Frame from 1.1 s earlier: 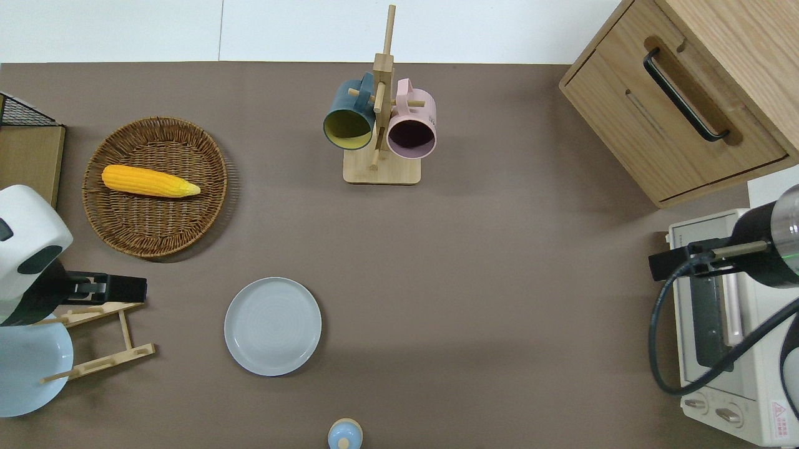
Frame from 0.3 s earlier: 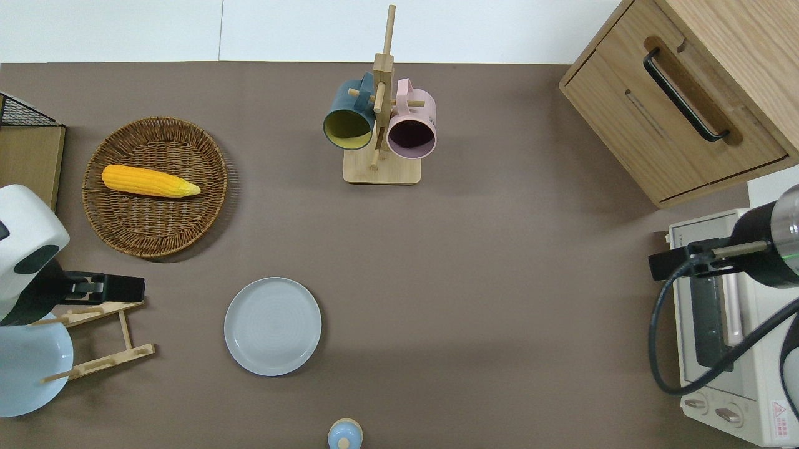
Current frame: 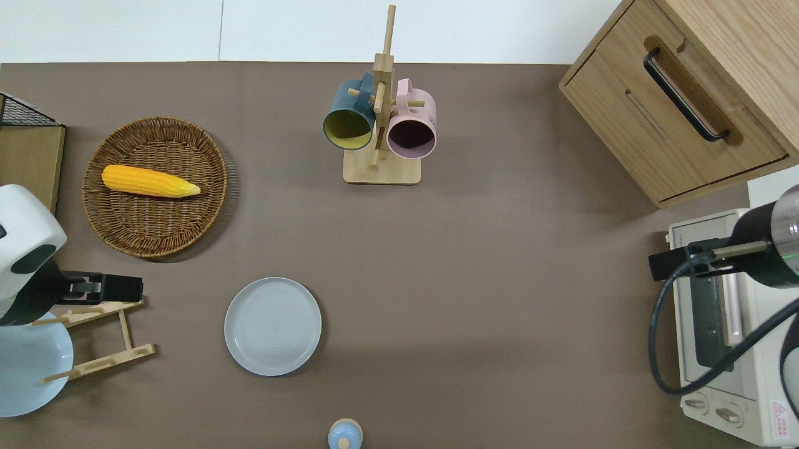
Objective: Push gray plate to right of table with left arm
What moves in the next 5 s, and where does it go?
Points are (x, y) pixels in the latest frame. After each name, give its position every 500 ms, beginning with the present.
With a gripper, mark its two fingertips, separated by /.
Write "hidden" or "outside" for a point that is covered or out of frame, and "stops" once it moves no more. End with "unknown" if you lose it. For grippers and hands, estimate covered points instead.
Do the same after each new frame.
gray plate: (272, 327) (272, 327) (272, 327) (272, 327) (272, 327) (272, 327) (278, 326) (305, 326) (352, 327) (388, 328) (425, 329)
robot's left gripper: (138, 292)/(69, 292) (167, 318)/(103, 317) (204, 318)/(152, 318) (224, 330)/(178, 334) (240, 330)/(197, 336) (243, 331)/(219, 335) (233, 333)/(231, 333) (261, 334)/(260, 334) (309, 338)/(308, 338) (347, 341)/(346, 342) (384, 347)/(383, 347)

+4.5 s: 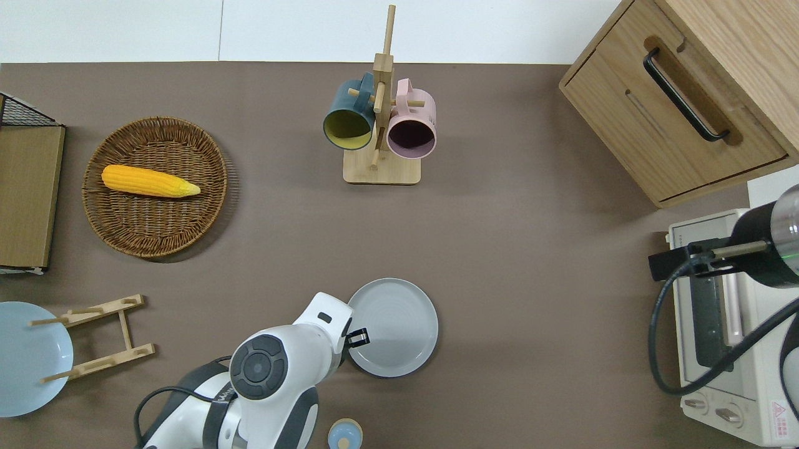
gray plate: (391, 328) (427, 329) (464, 330) (497, 329) (514, 326) stops
robot's left gripper: (350, 342)/(349, 342) (387, 347)/(386, 348) (422, 348)/(421, 348) (461, 348)/(459, 348) (475, 344)/(473, 345) (490, 339)/(459, 350) (475, 335)/(431, 350) (432, 316)/(385, 327) (350, 295)/(300, 300) (259, 282)/(207, 284) (190, 280)/(132, 280)

